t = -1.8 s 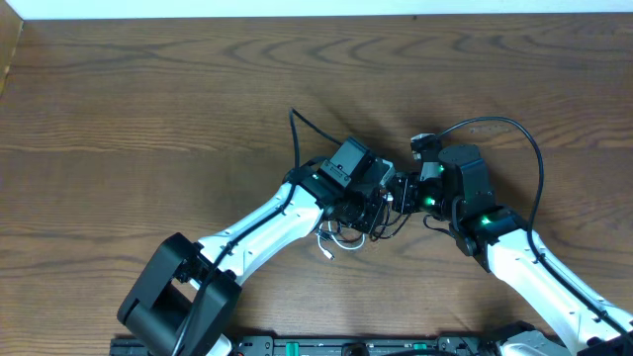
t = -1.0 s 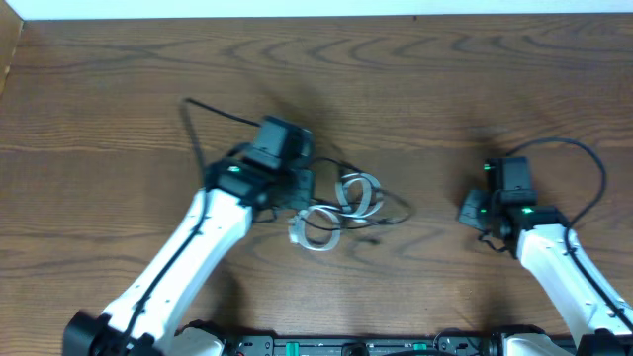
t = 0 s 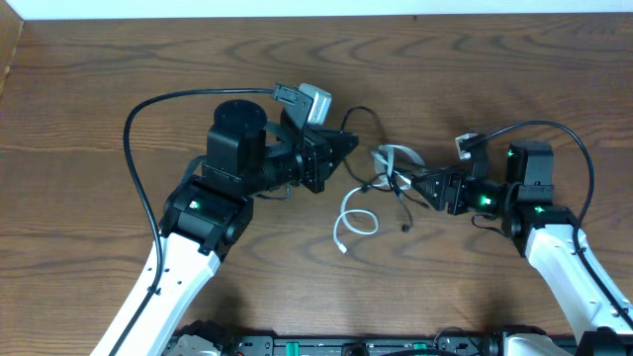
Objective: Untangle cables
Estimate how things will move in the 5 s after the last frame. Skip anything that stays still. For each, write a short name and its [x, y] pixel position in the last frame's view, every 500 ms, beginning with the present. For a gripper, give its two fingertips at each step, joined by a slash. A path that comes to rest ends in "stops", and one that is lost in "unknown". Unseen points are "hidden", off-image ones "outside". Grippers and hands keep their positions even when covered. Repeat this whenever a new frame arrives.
white cable: [378, 192] [331, 207] [332, 207] [332, 208] [337, 211] stops
thin black cable: [374, 166] [351, 208] [346, 214] [346, 214] [350, 219] stops
thick black cable: [390, 186] [345, 207] [342, 210] [342, 211] [345, 216] stops
robot's left gripper: [355, 138]/[356, 139] [316, 161]/[338, 166] [308, 160]/[330, 163] [331, 180]/[351, 179] [346, 196]/[365, 196] [342, 171]/[360, 173] [331, 199]/[350, 200] [341, 204]/[360, 207] [334, 190]/[358, 193] [327, 209]/[350, 210] [336, 192]/[359, 192]

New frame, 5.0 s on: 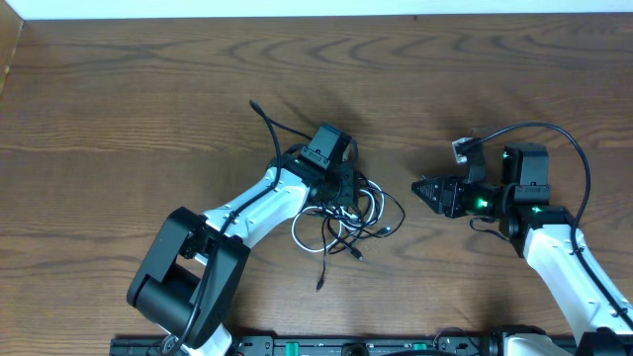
white cable: [341, 213] [341, 213] [341, 212] [341, 204] [345, 170] [362, 188] [361, 195] [343, 179] [366, 163] [406, 178] [401, 180]
thin black cable: [354, 221] [354, 221] [353, 220] [349, 210] [356, 171] [370, 189] [361, 199] [330, 190] [359, 178] [407, 191] [389, 188]
thick black cable: [349, 217] [349, 217] [349, 216] [347, 209] [347, 193] [365, 208] [358, 213] [326, 199] [350, 185] [403, 181] [370, 178]
robot's left gripper: [336, 192]/[359, 192] [341, 196]/[365, 198] [333, 194]/[356, 197] [340, 184]/[342, 184] [339, 151]/[341, 151] [366, 169]/[368, 169] [368, 178]/[370, 178] [289, 144]/[291, 144] [366, 148]/[368, 148] [386, 165]/[388, 165] [291, 136]/[292, 136]
robot's right gripper: [413, 186]/[424, 186] [413, 187]/[424, 186] [413, 187]/[424, 187] [413, 188]/[424, 188] [405, 184]/[415, 181] [384, 191]/[394, 186] [431, 195]/[435, 196] [471, 202]/[481, 208] [374, 182]/[386, 176] [449, 210]/[449, 210] [498, 219]/[498, 219]

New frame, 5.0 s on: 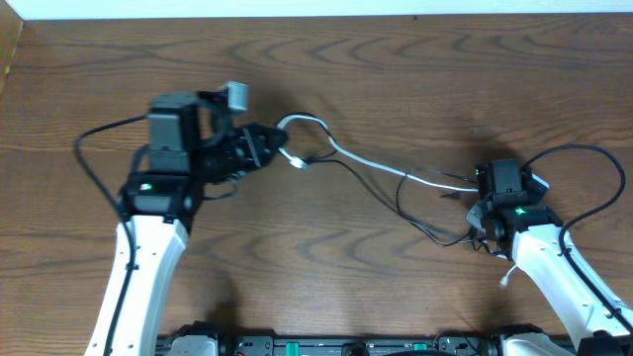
white cable: [401, 180] [358, 174] [354, 207] [356, 208] [358, 208] [358, 206] [356, 198] stops
thin black cable: [388, 188] [354, 184] [362, 209] [362, 213] [362, 211] [360, 201] [356, 193] stops
thick black cable: [368, 178] [318, 182] [305, 211] stops
robot's left gripper: [283, 133]/[284, 133] [271, 138]/[272, 138] [271, 161]/[298, 156] [311, 177]/[339, 181] [363, 194]/[380, 200] [386, 157]/[387, 158] [390, 147]/[391, 147] [404, 153]/[405, 154] [396, 154]/[398, 155] [395, 152]/[397, 153] [375, 146]/[376, 147]
robot's right gripper: [497, 217]/[497, 217] [410, 174]/[411, 174] [394, 183]/[395, 183] [420, 192]/[428, 193] [433, 193]/[445, 196] [406, 181]/[418, 180] [387, 179]/[395, 171] [410, 158]/[422, 157] [398, 172]/[412, 167] [381, 182]/[393, 169] [383, 182]/[400, 170]

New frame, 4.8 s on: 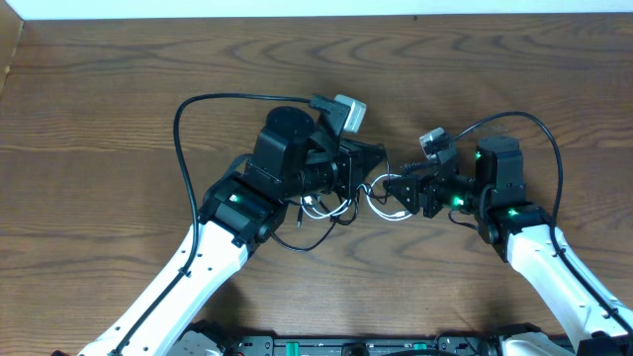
white cable: [357, 198] [357, 198] [357, 197] [359, 197] [362, 197] [364, 196] [446, 186] [487, 193] [474, 208] [448, 211] [448, 208]
thin black cable: [354, 192] [351, 188] [350, 186] [358, 187] [369, 187] [372, 185] [371, 163] [360, 150] [349, 158] [355, 170] [368, 167]
thick black cable: [308, 213] [308, 213] [308, 213] [311, 212] [317, 211] [330, 210] [427, 189] [469, 182] [447, 190] [422, 196] [420, 194]
robot's left gripper: [384, 152]/[385, 153] [363, 139]/[365, 139] [360, 135]/[361, 135] [401, 153]/[402, 154] [418, 165]/[419, 166] [412, 165]/[413, 166] [317, 136]/[319, 136] [212, 117]/[214, 116] [218, 129]/[219, 128] [278, 143]/[280, 142] [308, 156]/[309, 156]
robot's right gripper: [384, 184]/[400, 173] [382, 183]/[399, 170] [382, 183]/[398, 171] [387, 171]/[407, 159] [389, 159]/[413, 147] [410, 147]/[435, 144] [493, 173]/[519, 181] [500, 176]/[524, 186] [423, 151]/[430, 151] [370, 174]/[373, 172] [399, 180]/[413, 179]

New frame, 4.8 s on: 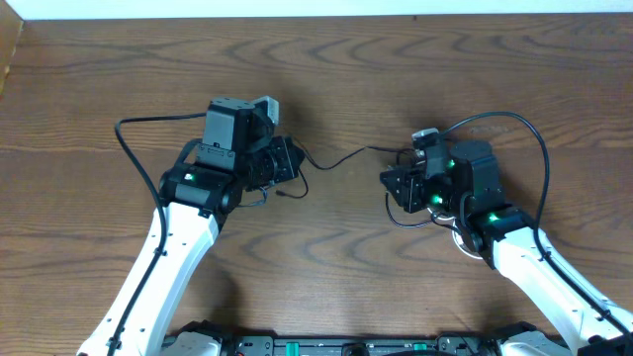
white cable: [448, 208] [448, 208] [448, 208] [448, 208] [448, 208] [447, 208] [427, 207] [414, 203] [415, 203] stops
thin black cable: [368, 166] [369, 169] [369, 171] [370, 172] [370, 172] [366, 173] [360, 183] [360, 188] [358, 186] [351, 182] [350, 183]
thick black cable: [420, 194] [420, 194] [420, 194] [420, 194] [419, 193] [414, 178] [412, 144] [407, 133] [419, 129] [434, 121] [434, 122]
robot's left gripper: [301, 153]/[303, 153] [318, 165]/[320, 165] [328, 177]/[330, 176] [329, 177]/[331, 177] [329, 177]/[331, 177] [328, 177]/[330, 177] [325, 176]/[327, 176] [325, 171]/[349, 171] [371, 167]/[390, 180] [387, 170]/[408, 189] [394, 164]/[410, 178]
robot's right gripper: [383, 177]/[394, 174] [408, 182]/[424, 182] [411, 190]/[427, 190] [409, 177]/[427, 175] [431, 166]/[454, 166] [414, 174]/[414, 174] [406, 115]/[406, 115] [414, 105]/[414, 105] [424, 91]/[424, 91] [449, 67]/[449, 67] [449, 66]/[449, 66]

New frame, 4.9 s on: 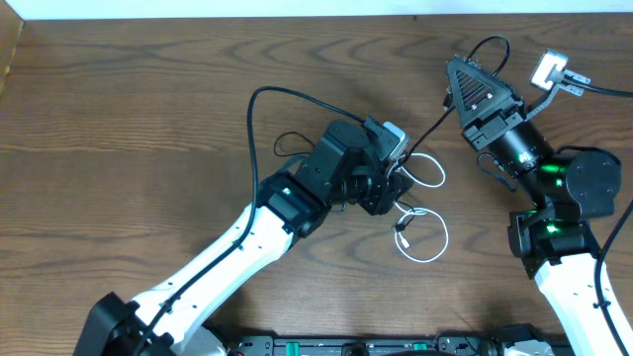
white cable: [418, 206] [410, 214] [401, 221] [383, 235] [363, 249] [362, 252] [362, 253] [362, 255] [362, 258] [360, 262] [361, 263]
thin black cable: [350, 182] [348, 186] [347, 191] [338, 205] [327, 221] [327, 223] [326, 223] [326, 224] [324, 225] [315, 225] [309, 214]
thick black cable: [439, 121] [413, 129] [386, 137] [375, 151] [369, 164] [358, 169] [358, 174] [361, 180] [362, 186] [364, 186] [401, 163]
robot's left gripper: [391, 163]/[412, 182] [403, 165]/[404, 167] [373, 126]/[374, 127] [364, 111]/[366, 112] [364, 103]/[366, 104] [355, 109]/[356, 110] [361, 114]/[363, 115] [367, 119]/[369, 119] [329, 145]/[344, 146] [312, 177]/[333, 178] [321, 204]/[340, 205]
robot's right gripper: [450, 65]/[450, 65] [446, 68]/[446, 68] [450, 99]/[457, 103] [405, 129]/[416, 130] [371, 169]/[378, 156] [357, 185]/[362, 166] [350, 190]/[351, 167] [337, 187]/[337, 187] [351, 170]/[351, 170] [370, 139]/[370, 139] [408, 108]/[408, 108]

